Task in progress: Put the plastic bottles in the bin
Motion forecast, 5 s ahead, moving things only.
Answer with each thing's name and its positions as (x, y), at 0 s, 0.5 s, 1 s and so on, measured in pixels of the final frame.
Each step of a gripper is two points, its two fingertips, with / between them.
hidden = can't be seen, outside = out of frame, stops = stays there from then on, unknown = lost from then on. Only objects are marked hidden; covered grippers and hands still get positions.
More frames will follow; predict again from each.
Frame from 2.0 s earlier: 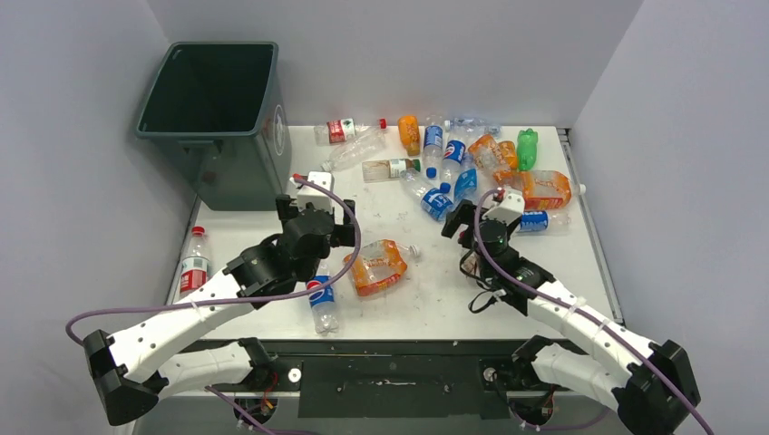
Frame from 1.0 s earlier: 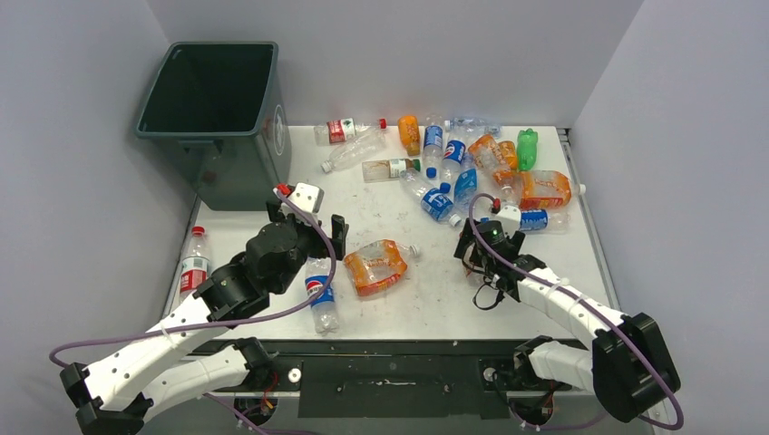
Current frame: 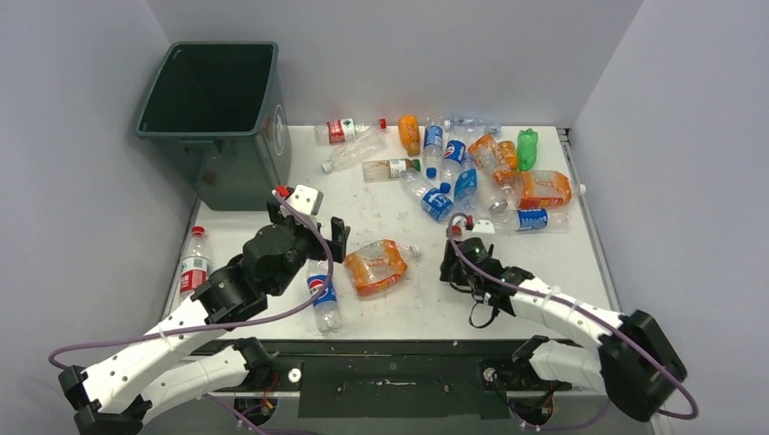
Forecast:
clear bottle with wide red cap: (458, 254) (420, 224) (400, 229) (391, 240) (391, 239) (387, 235) (309, 154) (232, 96) (240, 118) hidden hidden
robot's left gripper: (308, 214)/(348, 227) (318, 204)/(350, 217) (379, 203)/(399, 231) (384, 201)/(400, 220) (389, 205)/(399, 217) (385, 202)/(393, 212) (244, 91)/(266, 90) (193, 64)/(212, 57) (193, 58)/(239, 43) (289, 114)/(334, 116) (305, 219)/(340, 220)
robot's right gripper: (444, 267)/(464, 268) (407, 247)/(425, 237) (388, 256)/(400, 237) (379, 267)/(390, 246) (379, 266)/(390, 244) (376, 268)/(396, 237) (396, 248)/(424, 226) (404, 255)/(436, 239) (414, 251)/(447, 238) (452, 218)/(487, 225) (495, 212)/(517, 236)

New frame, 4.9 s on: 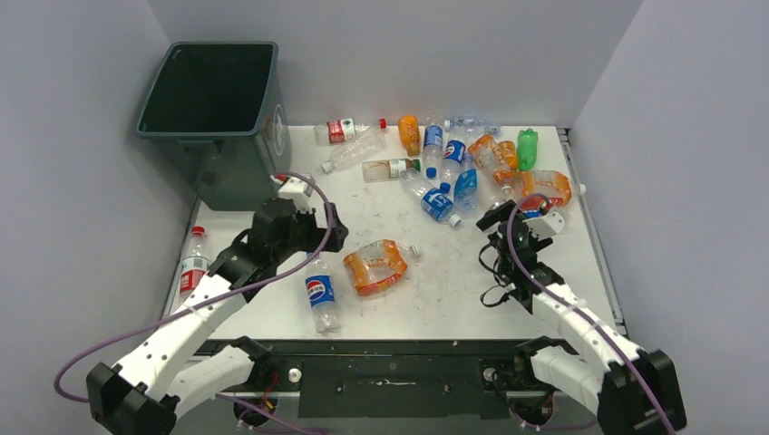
Pepsi bottle with blue cap: (527, 221) (527, 221) (527, 223) (521, 226) (483, 203) (439, 206) (418, 213) (390, 195) (389, 234) (403, 269) (404, 263)
robot's left gripper: (311, 225)/(346, 229) (299, 210)/(332, 209) (298, 210)/(331, 209) (297, 210)/(330, 210) (332, 222)/(358, 229) (388, 250)/(403, 274) (405, 265)/(413, 283) (395, 258)/(400, 267) (360, 248)/(362, 261) (367, 228)/(363, 235) (371, 229)/(366, 234)
robot's right gripper: (490, 213)/(514, 236) (520, 205)/(535, 234) (519, 208)/(531, 238) (514, 218)/(519, 232) (479, 192)/(486, 195) (410, 232)/(414, 225) (407, 236)/(409, 226) (414, 234)/(426, 211) (469, 216)/(498, 188) (414, 266)/(439, 240) (403, 285)/(422, 257)

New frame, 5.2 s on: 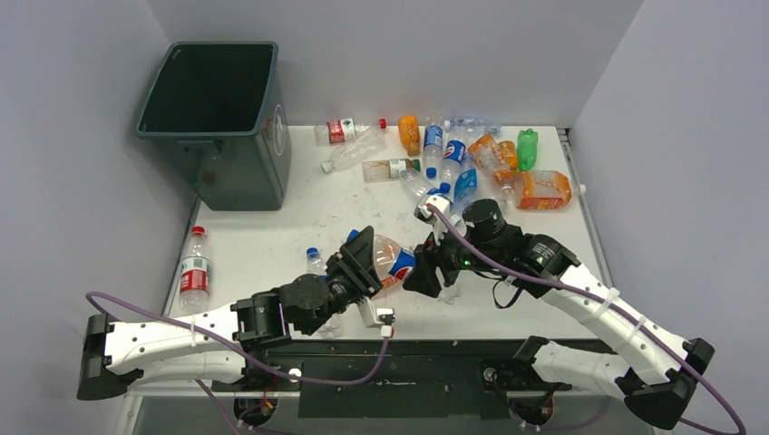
Pepsi bottle with blue cap: (404, 263) (426, 243) (433, 242) (439, 241) (445, 240) (441, 237) (398, 213) (289, 140) (226, 80) hidden hidden
robot's left gripper: (372, 230)/(367, 235) (364, 210)/(371, 240) (368, 212)/(394, 258) (403, 179)/(423, 201) (425, 184)/(437, 196) (438, 186)/(443, 192) (401, 165)/(410, 171) (237, 101)/(255, 103) (176, 43)/(192, 36) (196, 49)/(211, 43) (201, 46)/(256, 30)
robot's right gripper: (405, 283)/(416, 265) (426, 262)/(436, 245) (433, 251)/(443, 234) (431, 254)/(440, 237) (433, 254)/(441, 237) (431, 255)/(440, 239) (424, 256)/(442, 231) (444, 240)/(469, 227) (433, 251)/(459, 244) (430, 261)/(457, 256) (442, 241)/(473, 242)

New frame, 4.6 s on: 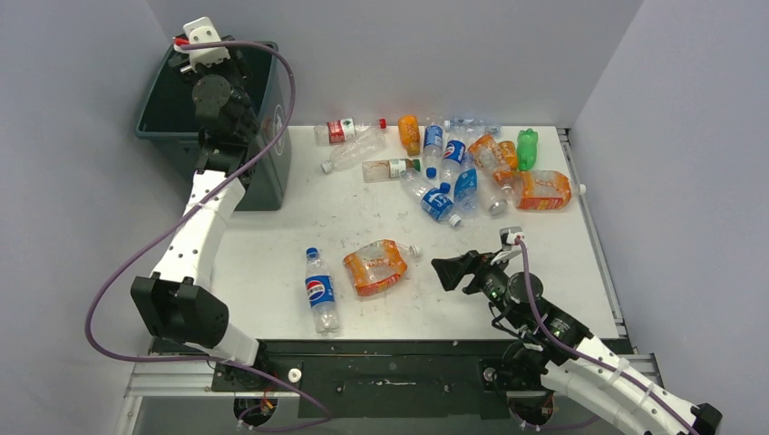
large crushed orange-label bottle: (546, 190) (546, 190) (546, 190) (546, 190) (546, 190) (544, 189) (531, 187) (476, 186) (423, 216) (418, 242) (419, 254)
robot's left gripper: (192, 56)/(219, 45) (233, 47)/(291, 42) (332, 211)/(367, 231) (311, 207)/(350, 222) (315, 211)/(354, 226) (314, 211)/(353, 225) (314, 211)/(354, 226) (315, 212)/(354, 226) (328, 207)/(362, 232) (385, 217)/(405, 246) (402, 236)/(409, 259)
robot's right gripper: (433, 261)/(460, 256) (446, 230)/(479, 236) (498, 189)/(520, 214) (561, 193)/(573, 223) (564, 187)/(574, 215) (559, 188)/(566, 205) (557, 191)/(559, 195) (527, 171)/(531, 177) (446, 199)/(452, 198) (438, 238)/(442, 231) (435, 238)/(439, 230)

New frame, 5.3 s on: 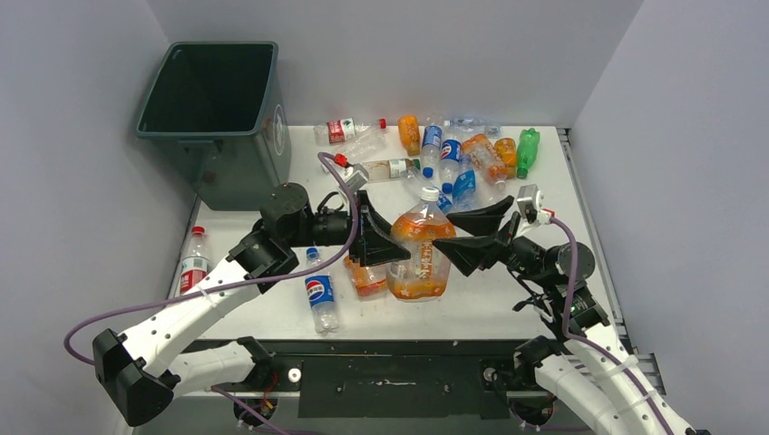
large crushed orange-label bottle: (422, 249) (405, 225) (406, 226) (405, 228) (399, 231) (398, 234) (394, 233) (272, 96) (243, 94) (228, 99) hidden
robot's left gripper: (408, 242)/(411, 252) (389, 220)/(390, 233) (390, 220)/(389, 234) (371, 204)/(376, 237) (366, 161)/(374, 185) (380, 172)/(384, 191) (382, 182)/(386, 190) (229, 62)/(246, 63) (184, 47)/(199, 42) (182, 43)/(229, 29) (302, 93)/(348, 102)
robot's right gripper: (433, 239)/(444, 216) (428, 259)/(429, 234) (408, 277)/(396, 258) (402, 273)/(400, 250) (398, 276)/(404, 251) (398, 276)/(405, 251) (395, 280)/(405, 247) (408, 254)/(430, 230) (422, 246)/(453, 237) (430, 246)/(464, 242) (413, 251)/(445, 245)

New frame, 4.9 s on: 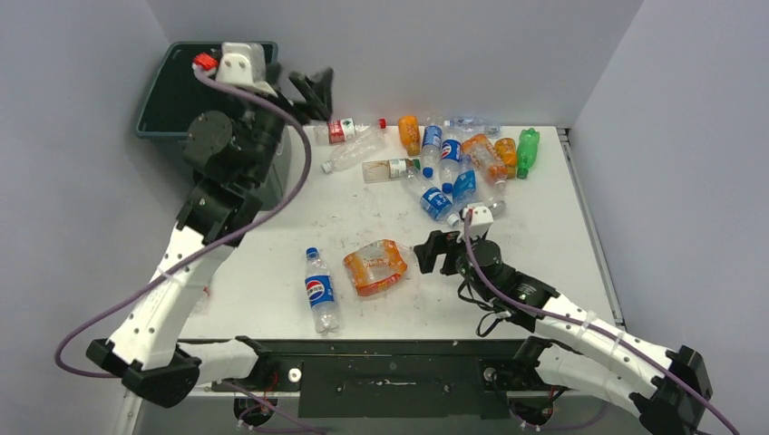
large crushed orange-label bottle: (379, 267) (379, 267) (379, 267) (379, 267) (379, 268) (386, 273) (387, 280) (388, 289) (388, 279) (388, 267) (388, 260)
robot's left gripper: (279, 65)/(329, 69) (333, 221)/(366, 233) (333, 230)/(365, 241) (335, 231)/(366, 242) (336, 231)/(367, 243) (333, 229)/(364, 240) (365, 235)/(383, 255) (381, 251)/(389, 268) (385, 257)/(388, 264) (378, 238)/(381, 249) (383, 226)/(386, 249)
robot's right gripper: (416, 248)/(448, 242) (429, 241)/(455, 248) (418, 250)/(439, 260) (397, 251)/(416, 263) (390, 260)/(400, 266) (405, 258)/(408, 259) (397, 254)/(400, 249) (391, 263)/(395, 258) (384, 269)/(404, 239) (397, 271)/(408, 245) (393, 275)/(393, 261)

